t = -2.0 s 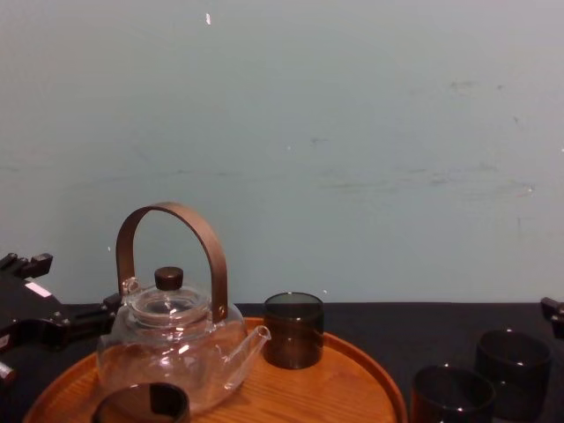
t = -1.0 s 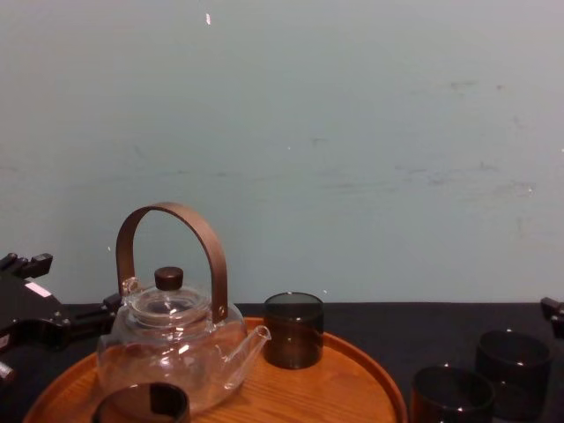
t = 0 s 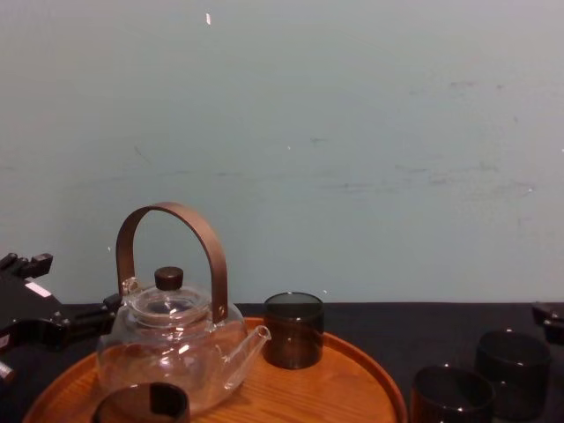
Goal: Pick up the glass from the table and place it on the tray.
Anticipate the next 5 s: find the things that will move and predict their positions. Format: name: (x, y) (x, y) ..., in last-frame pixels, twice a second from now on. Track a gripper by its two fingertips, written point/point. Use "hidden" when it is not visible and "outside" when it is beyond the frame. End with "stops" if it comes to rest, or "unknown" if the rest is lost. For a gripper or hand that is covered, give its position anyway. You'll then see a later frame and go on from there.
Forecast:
right gripper: (537, 311)/(562, 275) (514, 335)/(562, 295) (479, 365)/(540, 319) (450, 391)/(514, 342) (438, 407)/(501, 357) (434, 416)/(498, 368) (433, 420)/(498, 379) (432, 421)/(499, 390) (432, 421)/(500, 401) (421, 421)/(489, 399) (413, 421)/(477, 390)

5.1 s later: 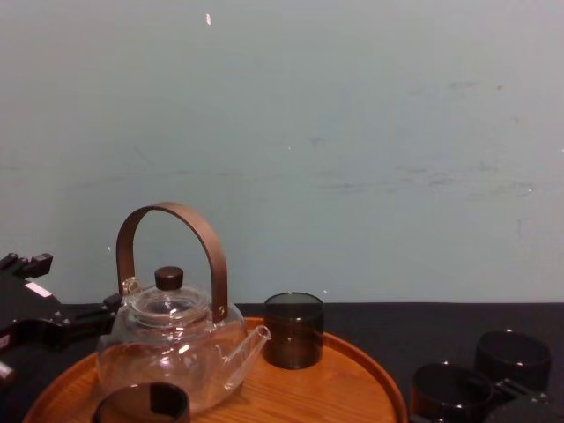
dark smoked glass cup: (451, 405) (448, 403) (448, 403) (450, 397) (447, 389) (407, 382) (341, 388) (298, 398) (280, 412) (268, 420) (261, 421)
right gripper: (412, 421)/(475, 389) (402, 418)/(466, 382) (405, 416)/(461, 382) (407, 410)/(462, 375) (402, 403)/(457, 367) (361, 400)/(418, 361) (293, 411)/(353, 367) (249, 421)/(313, 377) (230, 421)/(295, 392) (217, 421)/(284, 407) (210, 421)/(277, 412)

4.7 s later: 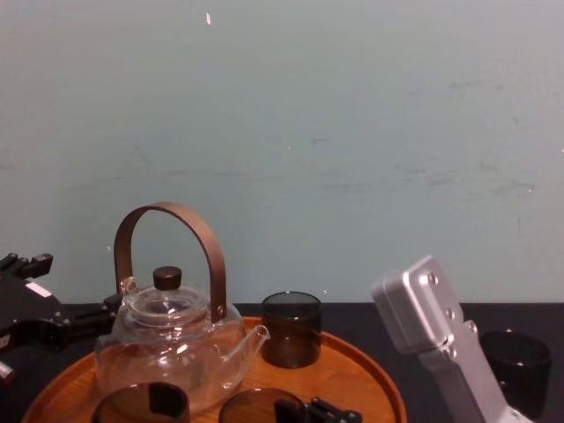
right gripper: (212, 421)/(279, 412) (209, 421)/(276, 412) (218, 421)/(289, 390) (239, 421)/(311, 372) (305, 421)/(374, 375) (371, 421)/(437, 378) (428, 421)/(491, 382) (453, 418)/(516, 385) (491, 395)/(557, 369) (505, 378)/(562, 356) (493, 368)/(555, 352)

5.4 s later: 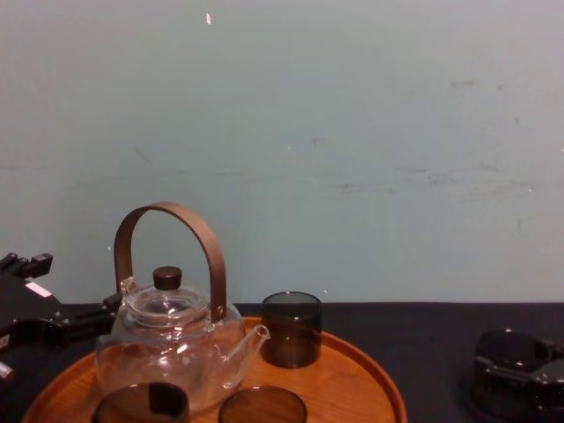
dark smoked glass cup: (512, 375) (510, 374) (509, 373) (506, 369) (502, 360) (463, 352) (424, 344) (387, 340) (362, 351) (353, 359) (349, 366)
right gripper: (478, 368)/(539, 349) (475, 371)/(533, 353) (472, 374)/(527, 356) (468, 372)/(522, 355) (464, 363)/(518, 346) (424, 357)/(478, 336) (384, 350)/(438, 326) (347, 348)/(401, 320) (323, 361)/(376, 331) (314, 365)/(367, 335) (308, 368)/(363, 338)

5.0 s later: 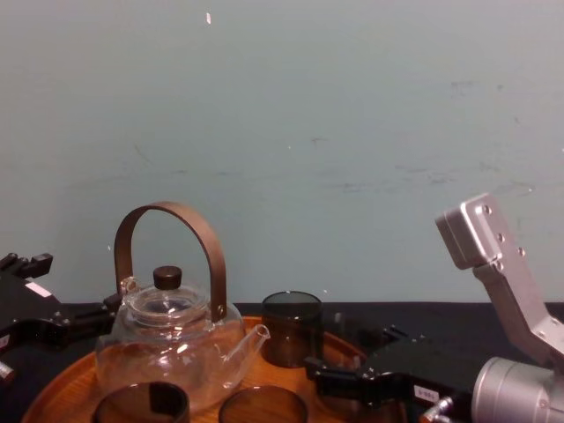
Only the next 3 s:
dark smoked glass cup: (349, 366) (345, 377) stops
right gripper: (308, 368)/(363, 338) (313, 358)/(370, 327) (330, 328)/(389, 296) (386, 314)/(446, 284) (418, 315)/(479, 286) (443, 319)/(505, 290) (467, 322)/(530, 294)

